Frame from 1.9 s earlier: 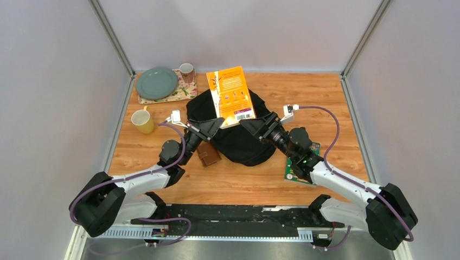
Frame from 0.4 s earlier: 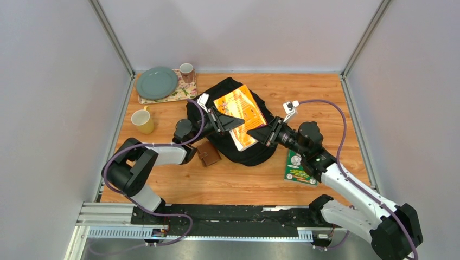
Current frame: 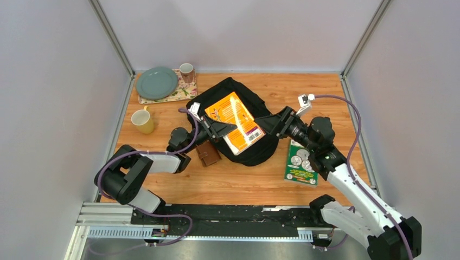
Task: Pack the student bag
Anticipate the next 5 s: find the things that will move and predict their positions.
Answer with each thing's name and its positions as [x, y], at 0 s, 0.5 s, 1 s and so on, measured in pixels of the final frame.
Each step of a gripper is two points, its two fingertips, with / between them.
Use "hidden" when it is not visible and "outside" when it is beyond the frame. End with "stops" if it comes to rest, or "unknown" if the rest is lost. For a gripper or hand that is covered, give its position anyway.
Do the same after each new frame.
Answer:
orange book: [235, 123] [231, 116] [234, 118] [259, 117] [287, 119] [312, 121] [309, 122] [307, 124] [305, 126] stops
left gripper: [236, 126]/[233, 130] [235, 120]/[231, 124] [237, 121]/[234, 125] [241, 128]/[236, 133] [257, 138]/[250, 145] [271, 147]/[263, 155] [269, 147]/[262, 154] [267, 147]/[262, 152] [265, 148]/[262, 152] stops
right gripper: [254, 119]/[263, 131] [250, 131]/[257, 141] [247, 128]/[252, 133] [267, 129]/[271, 134] [291, 132]/[293, 137] [313, 134]/[314, 139] [310, 135]/[312, 140] [308, 136]/[309, 141] stops

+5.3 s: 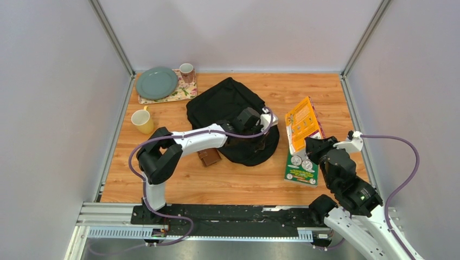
orange book: [304, 126] [302, 137] [271, 148] [250, 138] hidden hidden hidden hidden hidden hidden hidden
left gripper: [262, 145]/[259, 148] [255, 122]/[252, 125] [254, 117]/[251, 120] [252, 116]/[249, 119] [252, 116]/[249, 119] [252, 116]/[249, 119] [252, 116]/[249, 119] [249, 118]/[246, 121] [251, 123]/[243, 127] [263, 133]/[247, 140] [285, 137]/[280, 153]
right gripper: [305, 138]/[308, 143] [303, 148]/[306, 152] [279, 155]/[283, 159] [258, 143]/[261, 147] [255, 138]/[258, 142] [252, 133]/[255, 137] [250, 128]/[252, 132] [253, 131]/[255, 137] [262, 134]/[266, 143] [282, 135]/[292, 150] [308, 143]/[317, 156]

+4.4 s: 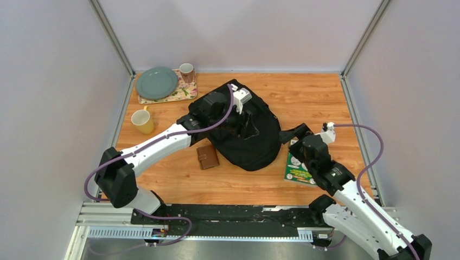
green book with coins on the cover: [303, 162] [303, 162] [303, 162] [302, 162] [300, 160] [298, 157] [300, 157] [302, 139] [279, 132] [271, 131] [268, 133]
left gripper: [259, 133]/[243, 138] [282, 136]/[275, 151] [296, 141]/[293, 162] [297, 147]/[291, 168] [295, 144]/[289, 166] [294, 141]/[289, 164] [296, 142]/[290, 165] [280, 136]/[264, 142] [260, 131]/[255, 136] [256, 127]/[252, 132] [259, 130]/[254, 133]
right gripper: [279, 134]/[289, 149] [304, 142]/[313, 155] [317, 149]/[326, 162] [310, 155]/[319, 169] [308, 160]/[315, 171] [304, 159]/[309, 164] [304, 159]/[308, 163] [306, 143]/[310, 147] [285, 135]/[289, 139] [277, 134]/[281, 137] [275, 136]/[279, 140]

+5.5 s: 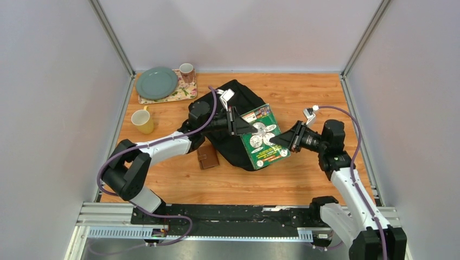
green book with coins on the cover: [264, 137] [251, 133] [250, 129] [251, 126] [264, 127] [280, 131] [302, 139] [306, 144] [303, 147] stops
left gripper: [258, 129]/[254, 132] [246, 128]/[243, 131] [243, 125]/[240, 128] [244, 121]/[241, 126] [247, 122]/[238, 129] [253, 128]/[242, 137] [266, 142]/[256, 153] [272, 148]/[262, 159] [272, 150]/[265, 158] stops
right gripper: [270, 139]/[275, 144] [279, 135]/[288, 145] [262, 142]/[270, 153] [261, 135]/[268, 144] [272, 136]/[278, 143] [286, 139]/[290, 144] [303, 147]/[306, 151] [307, 151]/[309, 155] [304, 153]/[306, 157] stops

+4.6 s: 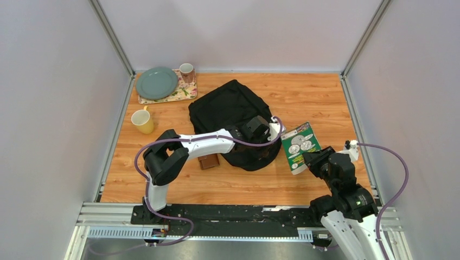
green book with coins on the cover: [302, 148] [301, 148] [301, 148] [300, 149] [300, 149] [300, 149] [300, 149] [299, 150] [279, 150] [262, 145] [249, 136]
left gripper: [270, 152]/[265, 156] [269, 152]/[265, 155] [267, 152]/[264, 155] [264, 149]/[260, 153] [265, 149]/[258, 154] [264, 151]/[258, 155] [264, 153]/[260, 155] [263, 146]/[259, 149] [257, 127]/[254, 130] [255, 119]/[252, 122] [255, 119]/[252, 122]
right gripper: [303, 154]/[305, 158] [302, 154]/[305, 158] [302, 154]/[304, 158] [301, 154]/[304, 158] [301, 154]/[304, 158] [301, 154]/[304, 158] [301, 154]/[304, 158] [300, 156]/[303, 160] [283, 154]/[287, 158] [267, 148]/[270, 152] [254, 139]/[257, 143]

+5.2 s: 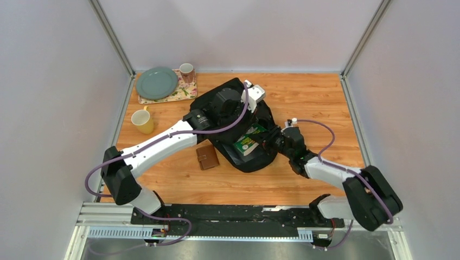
left gripper: [254, 119]/[252, 122] [252, 123]/[250, 126] [250, 126]/[247, 129] [250, 127]/[247, 130] [251, 129]/[248, 132] [254, 135]/[251, 138] [255, 138]/[252, 141] [257, 142]/[254, 145] [256, 152]/[253, 155] [261, 152]/[257, 155] [265, 149]/[262, 152]
right gripper: [249, 136]/[253, 139] [250, 135]/[253, 139] [253, 136]/[255, 140] [248, 136]/[251, 142] [261, 136]/[265, 146] [280, 141]/[286, 153] [279, 145]/[283, 154] [279, 149]/[281, 156] [277, 155]/[279, 158] stops

